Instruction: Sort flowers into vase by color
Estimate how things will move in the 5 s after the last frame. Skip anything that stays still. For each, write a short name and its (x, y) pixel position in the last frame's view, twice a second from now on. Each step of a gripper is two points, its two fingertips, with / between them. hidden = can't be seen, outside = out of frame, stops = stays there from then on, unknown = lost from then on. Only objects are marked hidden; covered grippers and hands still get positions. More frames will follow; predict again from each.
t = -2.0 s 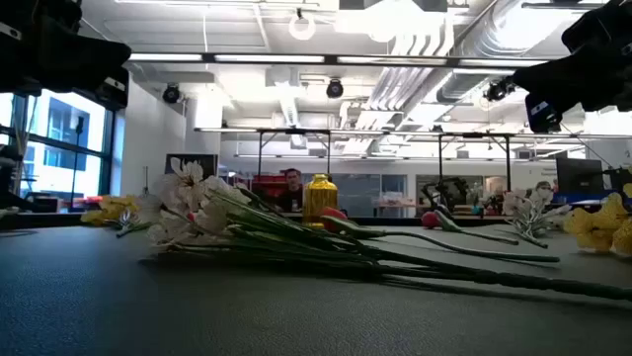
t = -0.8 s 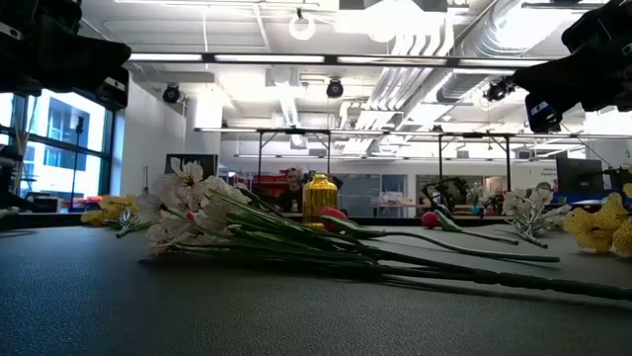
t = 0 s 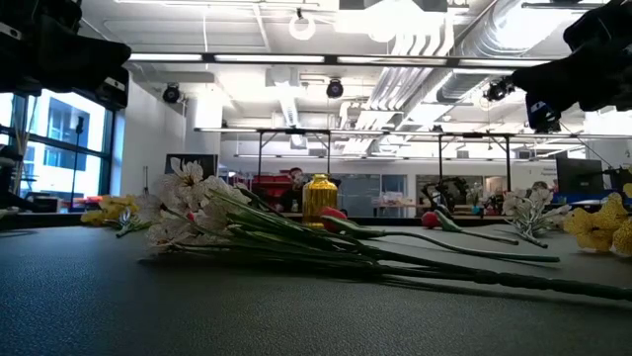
red tulip: (462, 227) (462, 227) (462, 227) (462, 227) (462, 227) (455, 220) (420, 181) (379, 95) (331, 62) (315, 72) (312, 74)
left gripper: (130, 50)/(127, 54) (130, 50)/(127, 54) (133, 51)/(130, 55) (139, 56)/(136, 60) (144, 58)/(141, 62) (148, 57)/(145, 61) (148, 57)/(145, 61) (148, 52)/(145, 56) (148, 43)/(145, 47) stops
right gripper: (512, 76)/(515, 80) (496, 66)/(499, 70) (475, 85)/(480, 89) (445, 143)/(454, 146) (441, 195)/(446, 195) (444, 223)/(440, 219) (407, 174)/(405, 170) (373, 84)/(372, 81) (328, 42)/(330, 40) (312, 51)/(315, 50) (308, 54)/(311, 54)

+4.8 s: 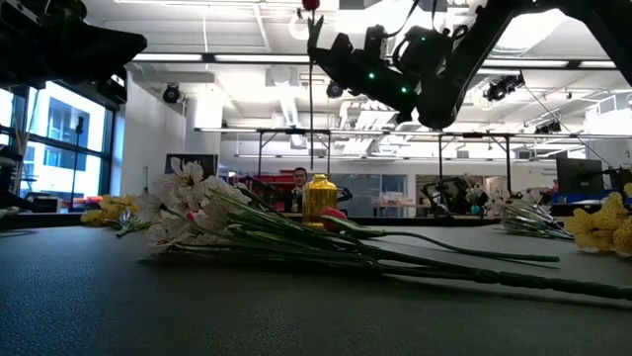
red tulip: (312, 72) (311, 77) (308, 90) (299, 117) (295, 131) stops
left gripper: (147, 42)/(144, 45) (147, 43)/(144, 47) (147, 44)/(144, 47) (147, 44)/(144, 47) (147, 44)/(144, 47) (157, 57)/(154, 61) (168, 71)/(166, 75) (175, 66)/(173, 70) (200, 64)/(197, 67) (185, 102)/(181, 104) (156, 143)/(165, 143)
right gripper: (309, 51)/(312, 50) (307, 58)/(310, 58) (302, 72)/(306, 72) (297, 80)/(302, 81) (305, 80)/(318, 88) (367, 80)/(380, 88) (439, 97)/(446, 102) (477, 141)/(484, 144) (465, 156)/(471, 160) (440, 151)/(497, 152) (431, 152)/(496, 155)

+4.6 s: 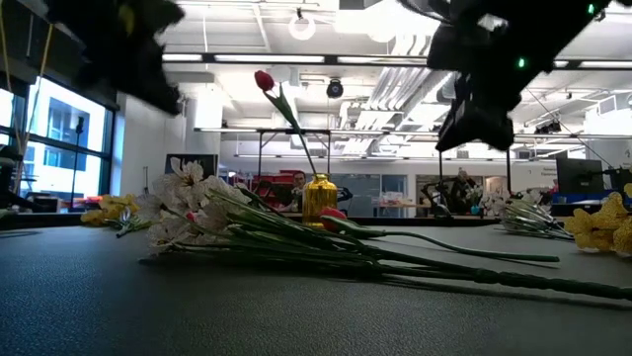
yellow flower bunch: (118, 215) (118, 215) (118, 215) (118, 215) (121, 215) (128, 211) (158, 175) (184, 59) hidden hidden hidden
left gripper: (180, 112)/(176, 113) (150, 151)/(163, 151) (120, 190)/(149, 189) (112, 208)/(148, 206) (115, 219)/(148, 216) (121, 222)/(142, 219) (150, 184)/(156, 182) outside outside outside outside
right gripper: (436, 149)/(505, 149) (430, 153)/(494, 156) (424, 157)/(483, 163) (421, 158)/(477, 165) (421, 157)/(476, 165) (421, 157)/(476, 165) (421, 157)/(477, 165) (422, 157)/(480, 165) (423, 156)/(482, 164) (419, 153)/(477, 158) (405, 135)/(462, 136)

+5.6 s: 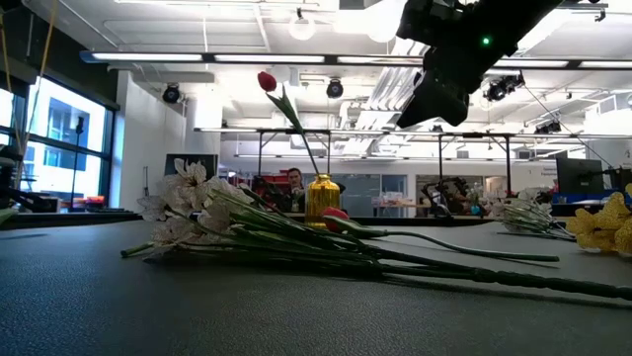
right gripper: (398, 126)/(456, 126) (398, 126)/(456, 126) (397, 126)/(455, 126) (397, 125)/(455, 125) (394, 123)/(452, 122) (386, 118)/(446, 118) (385, 119)/(447, 119) (385, 118)/(447, 118) (384, 117)/(446, 117) stops

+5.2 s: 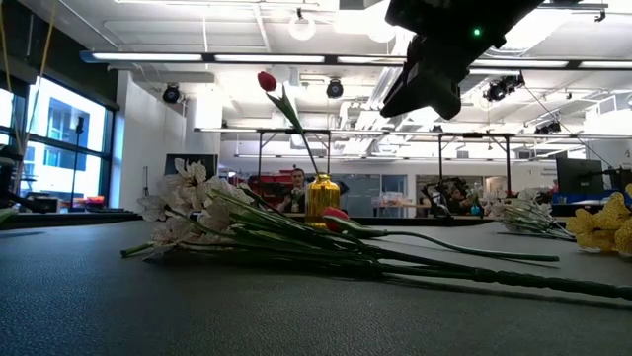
red tulip: (419, 236) (419, 236) (419, 236) (419, 236) (419, 236) (419, 236) (419, 236) (424, 236) (429, 236) (409, 204) (362, 123)
left gripper: outside outside outside outside outside outside (278, 18)/(275, 20) (247, 41)/(245, 44) (217, 64)/(215, 68) (198, 76)/(195, 80) (195, 75)/(192, 79)
right gripper: (381, 115)/(449, 119) (379, 114)/(448, 119) (378, 114)/(448, 117) (378, 115)/(448, 115) (377, 116)/(449, 114) (378, 120)/(450, 118) (403, 146)/(408, 148) (398, 182)/(401, 181) (394, 218)/(393, 215) (376, 203)/(375, 198) (347, 113)/(349, 111)

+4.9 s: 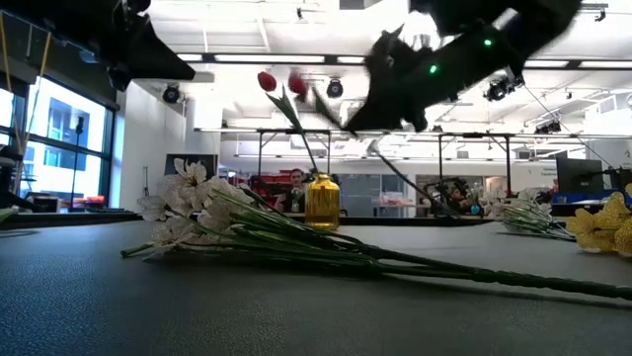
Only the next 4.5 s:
red tulip: (363, 140) (349, 70) (315, 70) (308, 94) (307, 115) (306, 136) (307, 141) stops
left gripper: (195, 73)/(192, 77) (197, 81)/(195, 85) (197, 82)/(195, 86) (197, 82)/(195, 86) (197, 82)/(195, 86) (197, 82)/(195, 86) (197, 82)/(194, 86) (197, 83)/(194, 87) (199, 91)/(196, 95) (202, 102)/(199, 106)
right gripper: (346, 130)/(348, 127) (344, 61)/(347, 60) (311, 59)/(314, 58) (302, 84)/(305, 84) (303, 101)/(307, 102) (303, 119)/(308, 121) (330, 125)/(338, 128) (364, 129)/(376, 132) (431, 156)/(440, 157) (507, 189)/(512, 188)

